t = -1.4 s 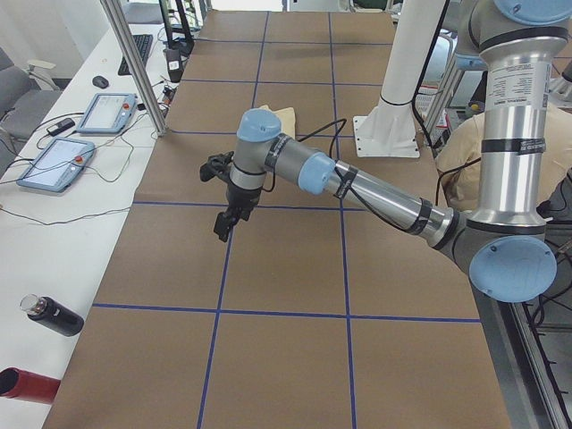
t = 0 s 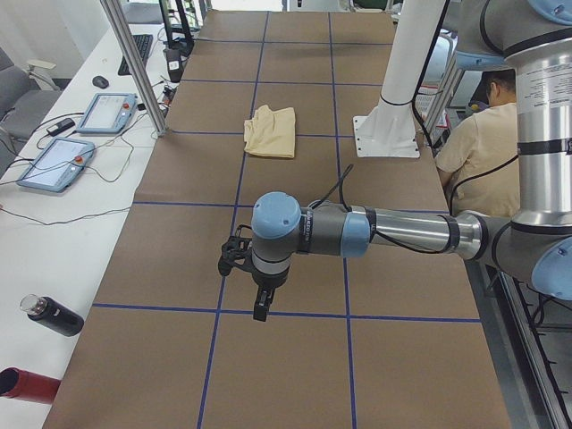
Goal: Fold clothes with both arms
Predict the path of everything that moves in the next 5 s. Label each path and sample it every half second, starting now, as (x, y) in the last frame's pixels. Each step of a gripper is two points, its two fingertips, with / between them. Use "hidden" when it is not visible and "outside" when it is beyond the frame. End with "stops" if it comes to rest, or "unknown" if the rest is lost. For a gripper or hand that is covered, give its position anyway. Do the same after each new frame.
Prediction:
robot's left gripper: (262, 316)/(272, 283) (274, 323)/(282, 290) (273, 325)/(281, 291) (270, 325)/(279, 292) (270, 324)/(279, 291) (270, 324)/(279, 291) (272, 327)/(281, 293) (275, 332)/(282, 298) stops

